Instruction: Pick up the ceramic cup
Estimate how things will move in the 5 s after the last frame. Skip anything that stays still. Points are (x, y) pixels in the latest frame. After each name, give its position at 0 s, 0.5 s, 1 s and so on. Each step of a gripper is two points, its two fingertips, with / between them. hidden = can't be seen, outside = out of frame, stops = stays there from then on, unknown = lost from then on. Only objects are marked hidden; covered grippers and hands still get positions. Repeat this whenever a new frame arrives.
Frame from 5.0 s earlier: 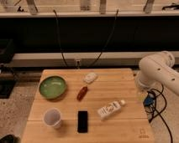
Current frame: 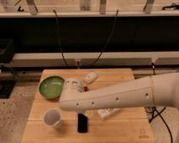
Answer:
pale translucent cup: (53, 118) (51, 119) (50, 120) (48, 121) (47, 122) (45, 123) (43, 124) (42, 125) (40, 126) (39, 127) (37, 128)
robot's right gripper: (92, 117)/(75, 103) (89, 119)/(72, 106) (86, 119)/(68, 108) (85, 120)/(65, 110) (83, 120)/(63, 112) (81, 121)/(60, 114) (79, 122)/(58, 116) (76, 122)/(54, 118) (73, 121)/(51, 119) (71, 120)/(49, 119) (68, 119)/(45, 119)

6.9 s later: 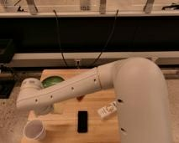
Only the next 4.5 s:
pale translucent cup: (35, 130) (35, 130) (35, 130) (35, 130) (35, 130) (35, 130) (35, 130) (39, 131) (41, 124) (43, 120)
robot's right gripper: (61, 115)/(39, 118) (61, 115)/(37, 119) (60, 118)/(35, 124) (60, 123)/(35, 131) (61, 126)/(36, 134) (59, 128)/(35, 136) (55, 131)/(38, 136) (49, 133)/(45, 134) (49, 124)/(48, 124) (55, 118)/(46, 120)

